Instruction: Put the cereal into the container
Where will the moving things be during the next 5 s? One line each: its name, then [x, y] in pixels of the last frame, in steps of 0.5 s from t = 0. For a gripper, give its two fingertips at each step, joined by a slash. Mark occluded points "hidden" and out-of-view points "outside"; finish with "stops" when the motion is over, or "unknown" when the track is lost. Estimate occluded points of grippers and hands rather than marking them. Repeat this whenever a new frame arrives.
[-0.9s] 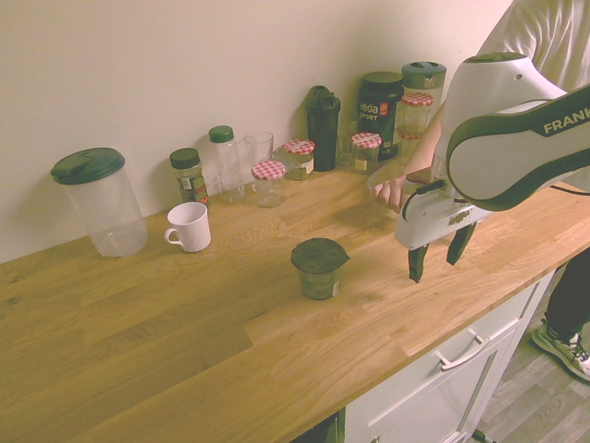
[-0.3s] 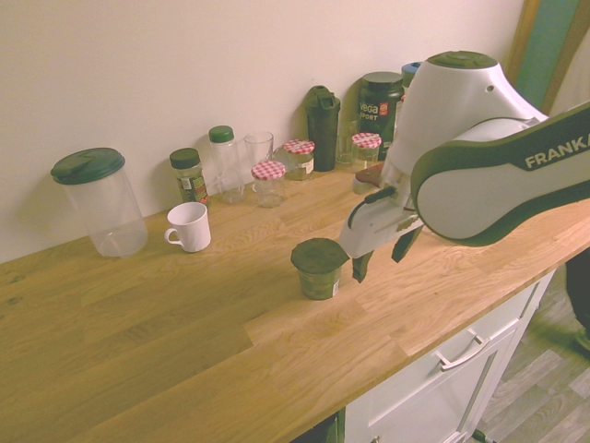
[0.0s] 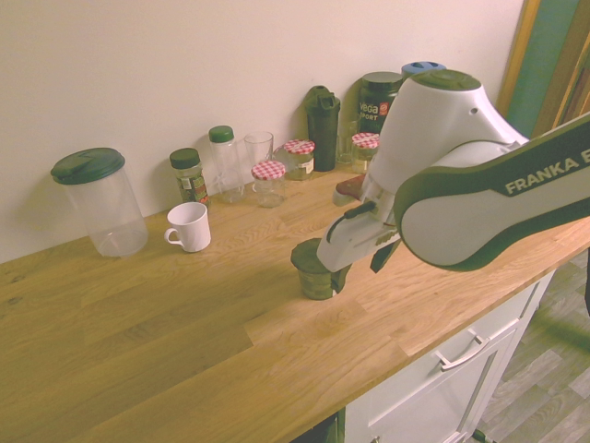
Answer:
cereal cup with dark lid: [320, 268] [320, 268] [319, 267] [316, 266] [318, 264] [327, 238] [350, 174] [392, 142] [430, 163] [437, 181] [435, 195]
robot gripper: [336, 293]/[375, 272] [312, 302]/[349, 279] [308, 296]/[346, 274] [298, 281]/[336, 262] [301, 275]/[336, 259] [310, 248]/[345, 233] [332, 185]/[367, 171] [375, 153]/[410, 141] [412, 174]/[447, 162] [420, 194]/[455, 181] [418, 208]/[454, 195]

